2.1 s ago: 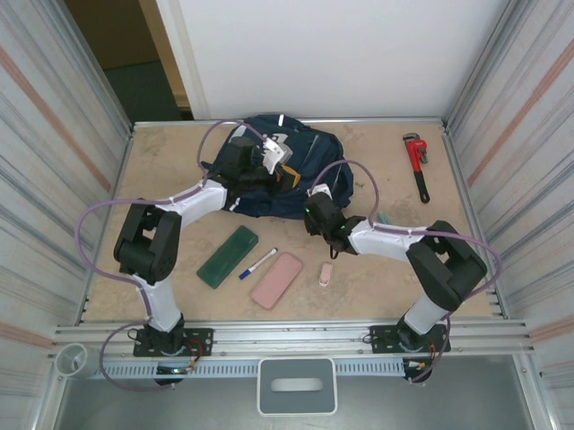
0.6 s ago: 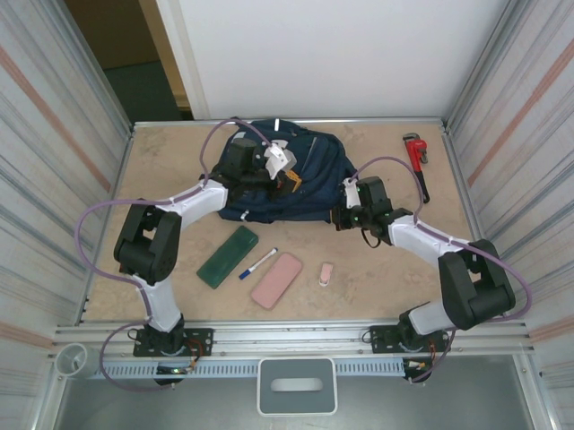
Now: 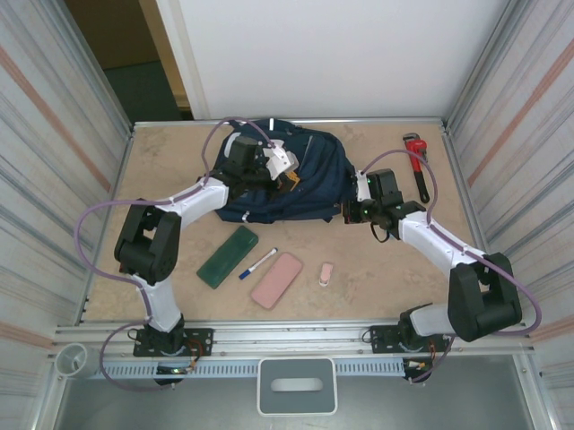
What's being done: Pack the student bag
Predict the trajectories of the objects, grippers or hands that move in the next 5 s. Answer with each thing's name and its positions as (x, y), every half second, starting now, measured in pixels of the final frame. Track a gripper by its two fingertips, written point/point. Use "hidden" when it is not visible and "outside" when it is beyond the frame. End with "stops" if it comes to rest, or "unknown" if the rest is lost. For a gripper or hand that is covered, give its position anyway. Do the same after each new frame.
robot's left gripper: (296, 178)/(296, 180) (294, 181)/(295, 182) (291, 191)/(297, 209) (323, 201)/(322, 217) (330, 206)/(328, 220) (330, 210)/(330, 215) (329, 211)/(329, 214) (329, 211)/(329, 214) (327, 208)/(325, 219) (302, 184)/(303, 203) (303, 195)/(303, 211)
robot's right gripper: (346, 208)/(346, 208) (339, 211)/(339, 211) (334, 215)/(334, 215) (334, 213)/(334, 213) (334, 212)/(334, 212) (334, 212)/(334, 212) (333, 210)/(334, 210) (330, 211)/(333, 212) (331, 212)/(331, 212) (330, 214)/(330, 214) (329, 205)/(330, 205)

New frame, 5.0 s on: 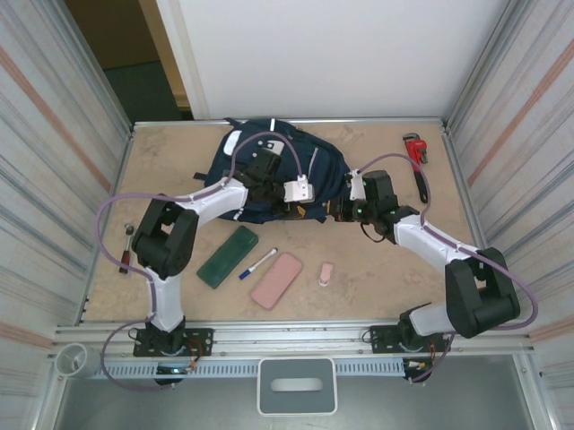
robot's left gripper: (303, 195)/(303, 212) (297, 189)/(299, 206) (307, 188)/(308, 207) (307, 190)/(307, 209) (305, 194)/(305, 214) (308, 201)/(308, 201) (298, 184)/(298, 186) (296, 179)/(296, 181) (304, 175)/(305, 176) (300, 165)/(301, 166) (300, 162)/(301, 163)
robot's right gripper: (329, 205)/(330, 205) (330, 210)/(331, 210) (330, 211)/(331, 211) (330, 212)/(331, 212) (330, 213)/(330, 213) (334, 213)/(334, 213) (347, 210)/(348, 210) (346, 207)/(346, 207) (325, 210)/(325, 210) (317, 210)/(317, 210) (311, 211)/(312, 211)

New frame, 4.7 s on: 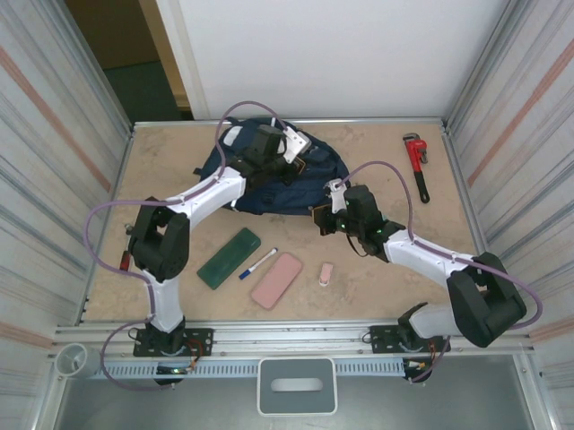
navy blue backpack: (273, 168) (279, 174) (284, 178) (280, 177) (275, 175) (274, 175) (274, 173) (276, 170) (274, 170) (272, 172) (271, 175)
robot's left gripper: (299, 162)/(300, 163) (302, 162)/(303, 163) (302, 177)/(302, 179) (293, 173)/(293, 176) (285, 176)/(292, 199) (313, 202)/(315, 216) (301, 206)/(301, 207) (273, 191)/(277, 203) (311, 187)/(316, 206) (303, 203)/(303, 204) (275, 194)/(279, 204)
robot's right gripper: (313, 212)/(314, 211) (321, 209)/(322, 209) (356, 203)/(356, 203) (350, 194)/(350, 194) (339, 198)/(339, 198) (336, 199)/(336, 199) (343, 200)/(344, 200) (339, 191)/(340, 191) (328, 191)/(328, 191) (334, 194)/(334, 194) (341, 188)/(342, 188)

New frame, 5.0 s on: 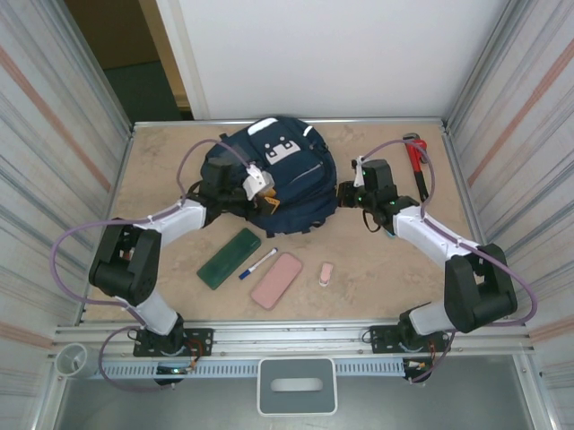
navy blue backpack: (271, 175) (269, 177) (267, 179) (267, 179) (269, 177) (273, 177) (280, 172) (286, 168) (286, 166) (280, 167) (280, 167)
robot's left gripper: (276, 194)/(279, 204) (313, 182)/(320, 199) (299, 192)/(299, 192) (268, 186)/(268, 187) (267, 185)/(267, 186) (271, 190)/(271, 191) (241, 168)/(250, 176) (245, 170)/(265, 173) (280, 190)/(300, 196) (272, 193)/(294, 199) (274, 193)/(295, 200)
robot's right gripper: (341, 188)/(341, 188) (330, 186)/(331, 186) (326, 187)/(326, 187) (339, 176)/(340, 176) (351, 164)/(363, 175) (323, 162)/(325, 164) (339, 189)/(344, 192) (327, 181)/(342, 184) (322, 193)/(328, 195) (310, 196)/(318, 199) (312, 197)/(320, 200)

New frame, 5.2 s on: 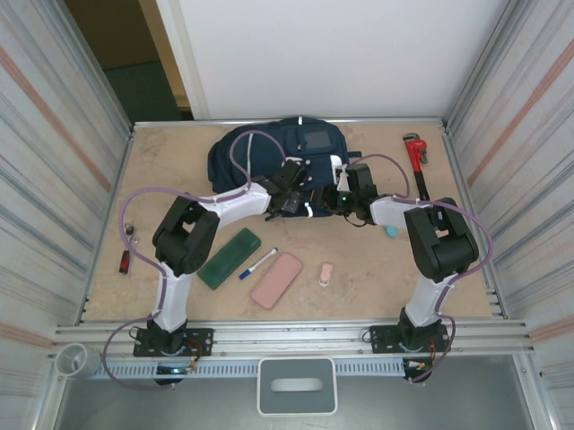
navy blue backpack: (280, 167) (280, 167) (280, 167) (281, 167) (282, 167) (284, 167) (286, 169) (290, 170) (293, 168) (296, 169) (299, 170)
robot's left gripper: (276, 193)/(293, 199) (280, 192)/(291, 197) (281, 193)/(288, 196) (285, 193)/(288, 195) (285, 191)/(286, 192) (263, 185)/(263, 185) (274, 186)/(275, 186) (287, 193)/(288, 194) (271, 188)/(271, 188) (281, 188)/(281, 188) (304, 192)/(304, 192)
robot's right gripper: (313, 198)/(321, 201) (314, 198)/(321, 202) (313, 199)/(321, 202) (313, 199)/(321, 202) (315, 198)/(322, 202) (326, 193)/(336, 197) (315, 191)/(330, 199) (321, 194)/(324, 197) (332, 188)/(332, 188) (328, 171)/(333, 174) (333, 200)/(350, 209)

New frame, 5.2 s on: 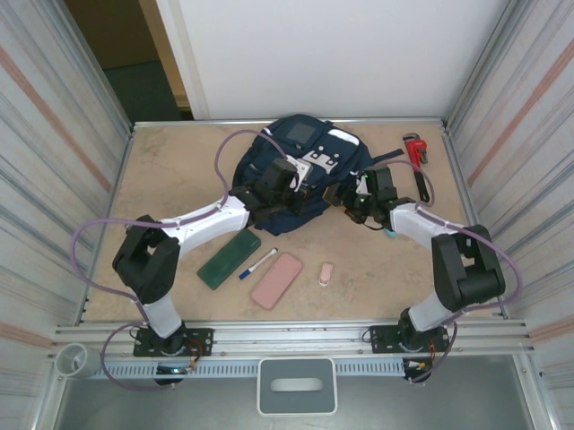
navy blue backpack: (300, 170) (303, 169) (310, 171) (313, 175) (316, 179) (317, 180) (320, 178) (317, 172) stops
robot's left gripper: (304, 192)/(304, 192) (302, 193)/(302, 193) (266, 184)/(266, 184) (264, 179)/(264, 179) (309, 190)/(310, 190) (312, 193)/(313, 194) (283, 189)/(284, 189) (308, 193)/(308, 194) (319, 194)/(320, 195) (318, 197)/(318, 197) (277, 189)/(277, 189)
robot's right gripper: (326, 197)/(340, 208) (335, 199)/(335, 199) (344, 195)/(344, 195) (342, 185)/(342, 185) (355, 187)/(368, 199) (349, 210)/(351, 211) (360, 204)/(360, 204) (363, 185)/(365, 186) (360, 197)/(375, 208) (356, 197)/(359, 198) (375, 198)/(375, 198)

